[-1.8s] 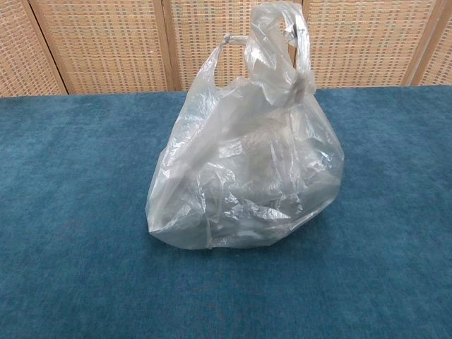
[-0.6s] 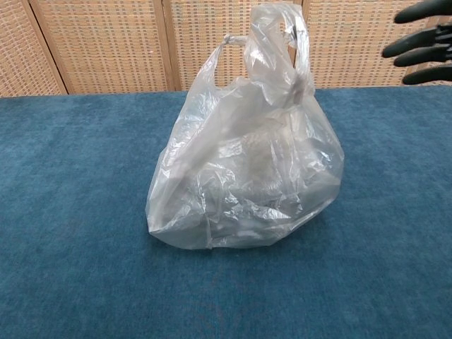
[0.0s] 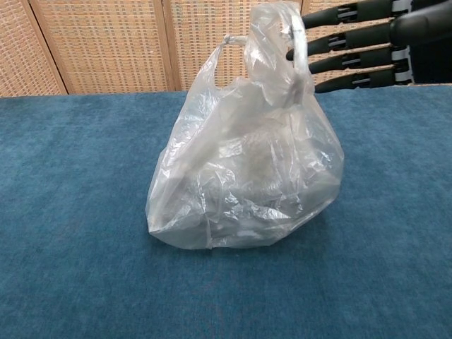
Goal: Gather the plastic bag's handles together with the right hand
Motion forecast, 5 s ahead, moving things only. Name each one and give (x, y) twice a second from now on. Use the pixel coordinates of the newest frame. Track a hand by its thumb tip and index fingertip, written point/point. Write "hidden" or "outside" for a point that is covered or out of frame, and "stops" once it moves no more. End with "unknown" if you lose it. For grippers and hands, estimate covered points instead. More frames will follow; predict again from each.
translucent plastic bag: (246, 152) (244, 148) (246, 146) (247, 145) (242, 151) (242, 155) (240, 155) (243, 151) (246, 147) (250, 145) (259, 139)
right robot hand: (394, 32)/(294, 24) (304, 0)/(231, 15) (265, 0)/(210, 0) (256, 0)/(199, 6) (231, 0)/(190, 35) (198, 3)/(191, 62) (171, 1)/(181, 62) (191, 0)/(188, 30) (233, 0)/(215, 0) (316, 0)/(297, 0) (393, 0)/(374, 0)

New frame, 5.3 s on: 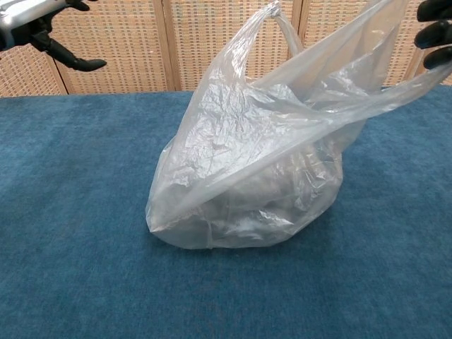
translucent plastic bag: (266, 133) (265, 134) (264, 135) (265, 135) (266, 136) (266, 136) (262, 127) (257, 125) (254, 130) (251, 128) (250, 125)
left robot hand: (106, 63)/(89, 8) (153, 30)/(144, 1) (182, 32)/(191, 0) (216, 63)/(256, 10) (239, 82)/(292, 39) (237, 86)/(256, 72) (189, 57)/(197, 47) (147, 62)/(151, 55) (131, 97)/(136, 93) (114, 97)/(162, 33) (108, 49)/(136, 0)
right robot hand: (441, 0)/(424, 0) (433, 0)/(413, 10) (424, 0)/(403, 17) (423, 0)/(402, 20) (422, 0)/(401, 19) (420, 0)/(399, 15) (420, 0)/(399, 15) (403, 0)/(383, 23) (395, 0)/(375, 28) (392, 0)/(372, 36) (392, 0)/(372, 39)

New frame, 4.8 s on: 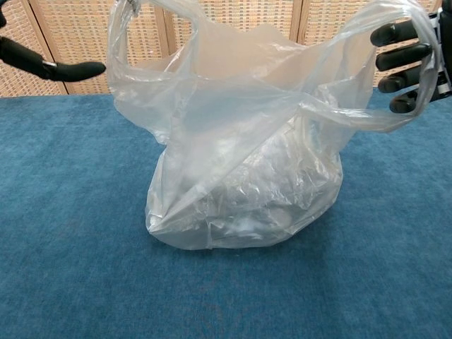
translucent plastic bag: (249, 125) (251, 124) (254, 124) (258, 127) (255, 125) (242, 123) (237, 123) (235, 128) (236, 130) (238, 130) (241, 129)
left robot hand: (105, 68)/(138, 0) (113, 20)/(134, 0) (206, 48)/(222, 0) outside outside outside outside outside outside outside outside
right robot hand: (392, 0)/(371, 39) (392, 0)/(372, 40) (392, 0)/(371, 35) (397, 0)/(369, 44) (393, 0)/(367, 33) (352, 0)/(319, 9) (311, 0)/(270, 0) (282, 0)/(237, 0) (274, 0)/(228, 0) (263, 0)/(219, 0) (258, 0)/(219, 0)

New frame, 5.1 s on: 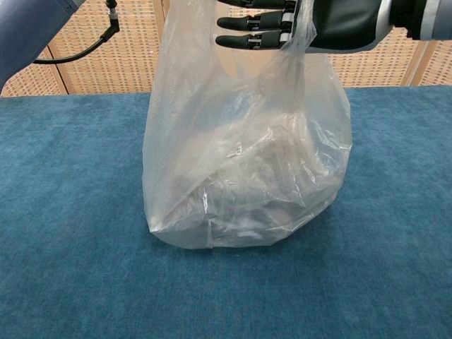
right robot hand: (258, 0)/(219, 0) (254, 0)/(214, 0) (247, 0)/(205, 0) (240, 0)/(198, 0) (230, 0)/(188, 0) (222, 0)/(179, 0) (219, 0)/(177, 0) (215, 0)/(173, 0) (215, 0)/(173, 0) (205, 0)/(161, 0) (201, 0)/(156, 0)

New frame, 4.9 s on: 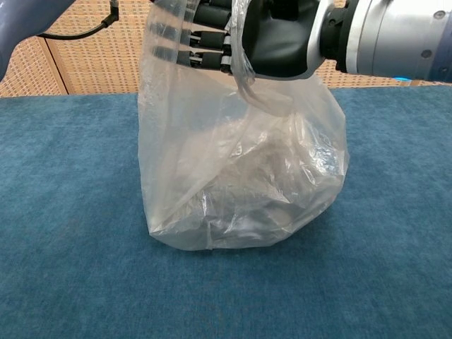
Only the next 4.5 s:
translucent plastic bag: (233, 132) (235, 130) (237, 129) (238, 130) (240, 131) (243, 130) (244, 128) (246, 125) (256, 116) (257, 112)
right robot hand: (201, 0)/(157, 0) (198, 0)/(153, 0) (203, 0)/(158, 0) (210, 0)/(167, 0) (218, 0)/(178, 0) (224, 0)/(188, 0) (226, 0)/(191, 0) (226, 0)/(191, 0) outside outside

